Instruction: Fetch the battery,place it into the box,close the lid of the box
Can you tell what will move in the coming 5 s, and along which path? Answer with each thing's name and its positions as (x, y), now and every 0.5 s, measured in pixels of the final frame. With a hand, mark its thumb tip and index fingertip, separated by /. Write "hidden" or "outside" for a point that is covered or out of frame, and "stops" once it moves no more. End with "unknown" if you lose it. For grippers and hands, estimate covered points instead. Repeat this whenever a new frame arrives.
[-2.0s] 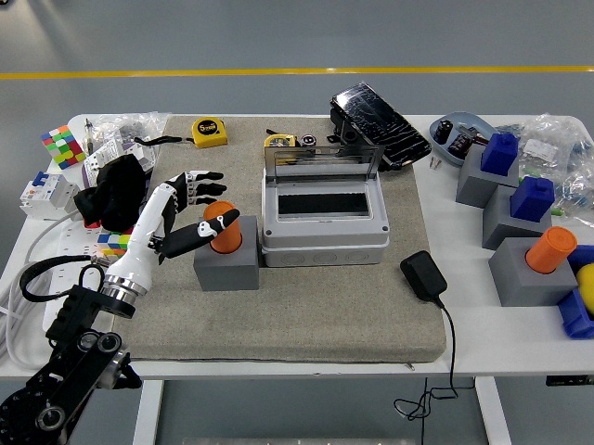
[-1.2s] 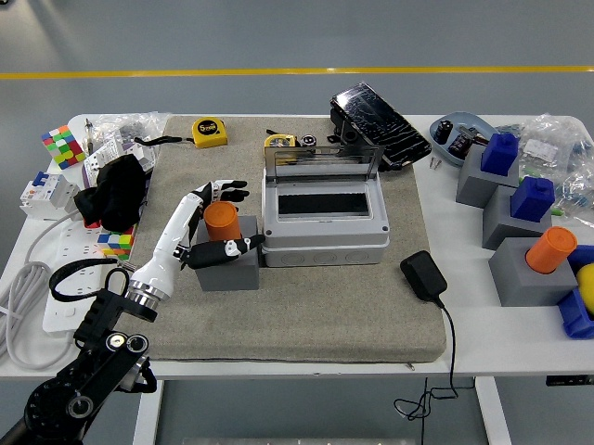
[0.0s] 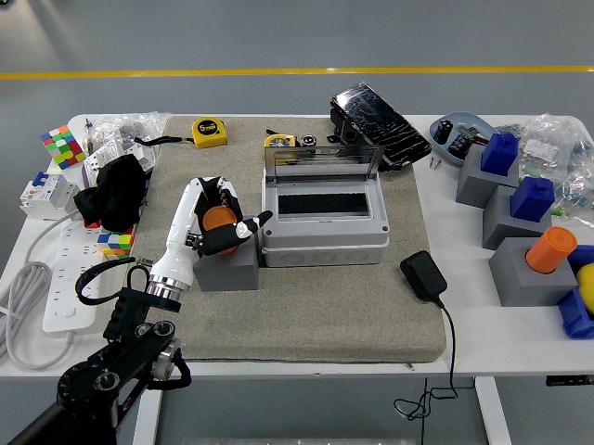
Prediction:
orange cylindrical battery: (222, 230) (225, 227) (262, 197) (304, 197) (311, 193) (312, 197) (306, 205) (306, 205) (306, 205) (312, 206) (338, 210)
black and white robot hand: (271, 214)/(241, 218) (275, 209)/(244, 216) (303, 207)/(284, 182) (353, 222)/(347, 176) (354, 221)/(354, 175) (359, 225)/(362, 173) (369, 228)/(378, 172) (386, 221)/(386, 164) (305, 224)/(293, 182) (321, 243)/(310, 201) (384, 252)/(375, 210)

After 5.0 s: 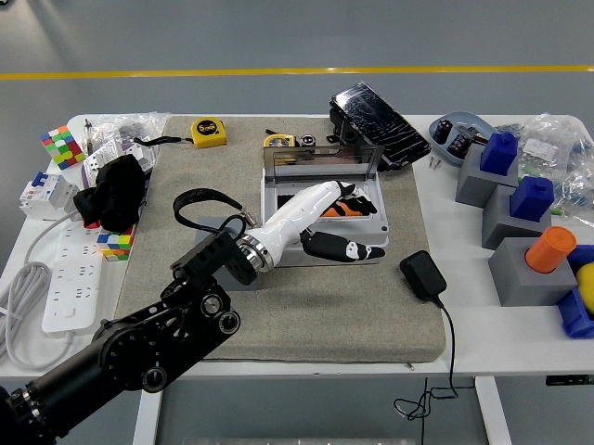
tinted transparent box lid: (323, 162) (323, 162) (324, 166) (324, 186) (325, 198) stops
black and white robot hand: (384, 252)/(375, 210) (370, 193)/(361, 140) (365, 190)/(358, 137) (366, 220)/(354, 178) (371, 218)/(357, 173) (319, 171)/(304, 124) (231, 140)/(215, 102) (176, 133)/(159, 101) (159, 136)/(140, 105) (154, 140)/(134, 109) (156, 142)/(135, 112)

